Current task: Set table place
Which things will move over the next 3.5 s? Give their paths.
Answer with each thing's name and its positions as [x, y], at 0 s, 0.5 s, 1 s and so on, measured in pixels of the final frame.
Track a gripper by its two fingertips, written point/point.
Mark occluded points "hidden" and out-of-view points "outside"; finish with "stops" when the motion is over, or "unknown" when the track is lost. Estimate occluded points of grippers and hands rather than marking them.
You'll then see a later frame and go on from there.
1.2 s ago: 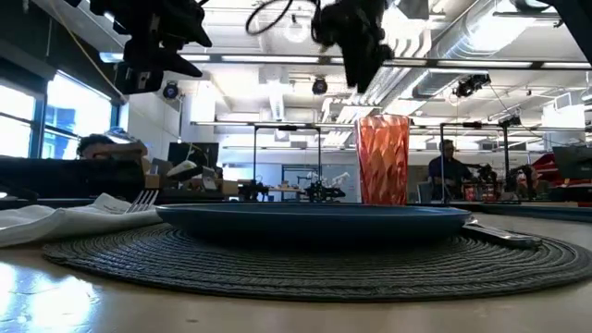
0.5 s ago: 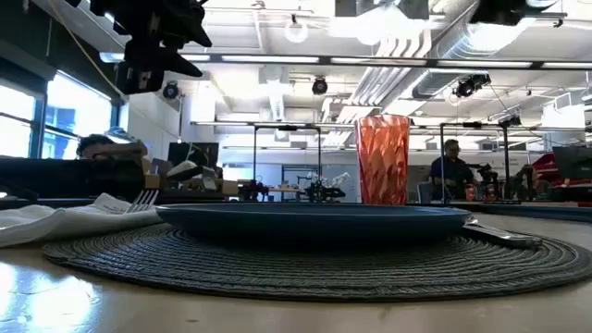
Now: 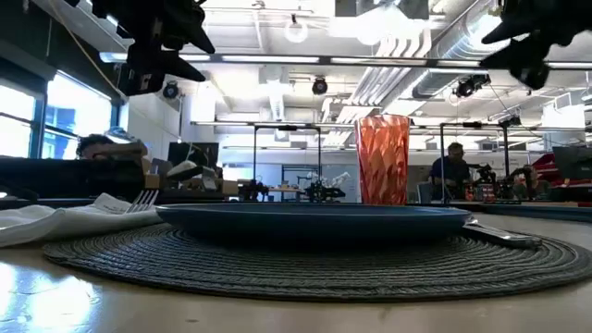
left gripper: [215, 52]/[205, 80] [217, 50]/[208, 78] [205, 49]/[205, 61] [162, 89]/[161, 92] [148, 130]/[146, 132] [140, 63]/[139, 68] stops
right gripper: [482, 42]/[479, 64] [468, 63]/[468, 67] [467, 78]/[465, 83] stops

